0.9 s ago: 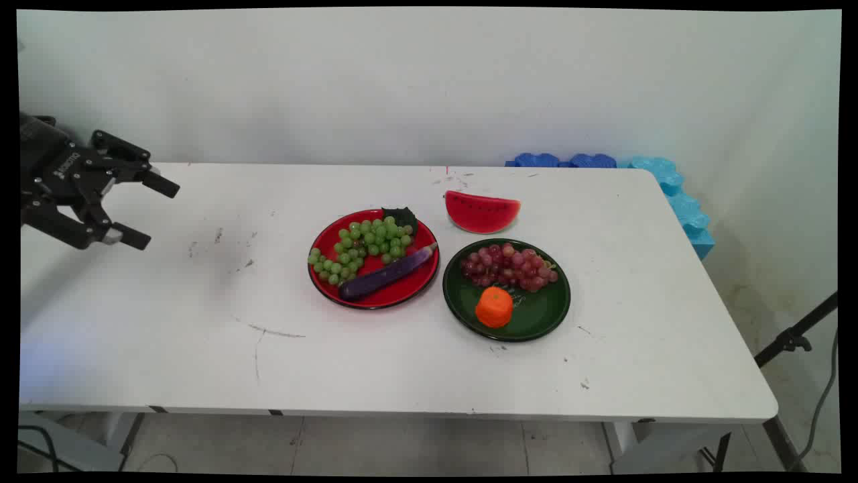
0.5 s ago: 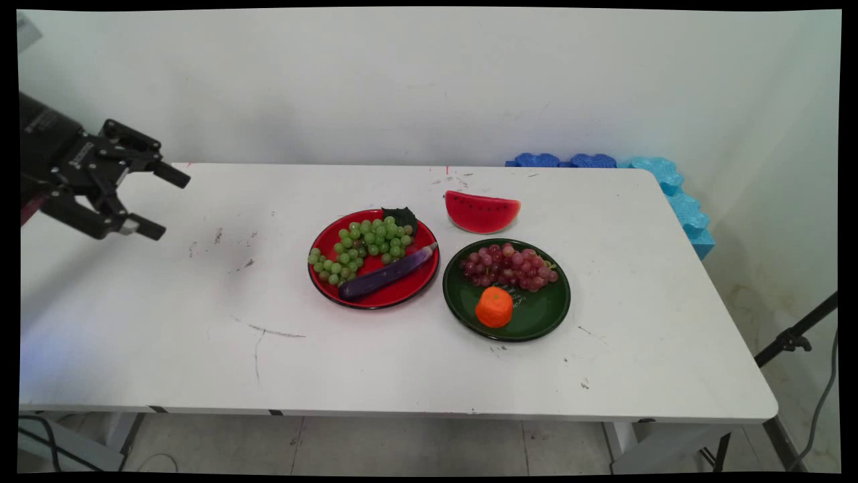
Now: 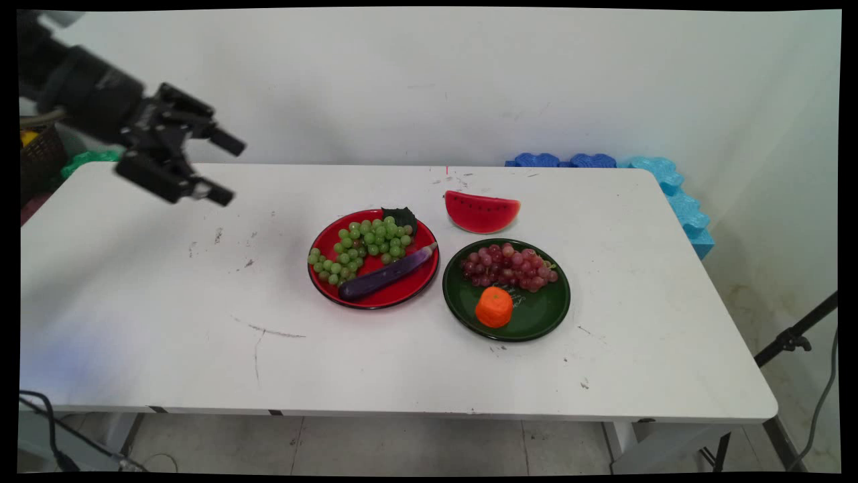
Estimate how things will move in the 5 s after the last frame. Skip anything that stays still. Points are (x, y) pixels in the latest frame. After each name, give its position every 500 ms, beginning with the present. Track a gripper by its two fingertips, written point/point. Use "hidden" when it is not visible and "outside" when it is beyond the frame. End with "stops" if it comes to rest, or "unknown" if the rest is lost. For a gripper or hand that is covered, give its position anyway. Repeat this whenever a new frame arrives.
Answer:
orange fruit: (495, 307) (495, 307) (495, 307) (495, 307) (495, 307) (495, 307) (495, 308) (496, 302) (487, 281) (454, 275) (410, 293)
black robot gripper: (243, 149)/(231, 199) (327, 143)/(331, 192) (390, 171)/(402, 220) (435, 207)/(451, 254) (466, 244)/(481, 288) (489, 269)/(502, 308) (495, 283)/(506, 314) (499, 286)/(508, 310) (490, 267)/(496, 289) (458, 259)/(461, 283) (414, 274)/(414, 302)

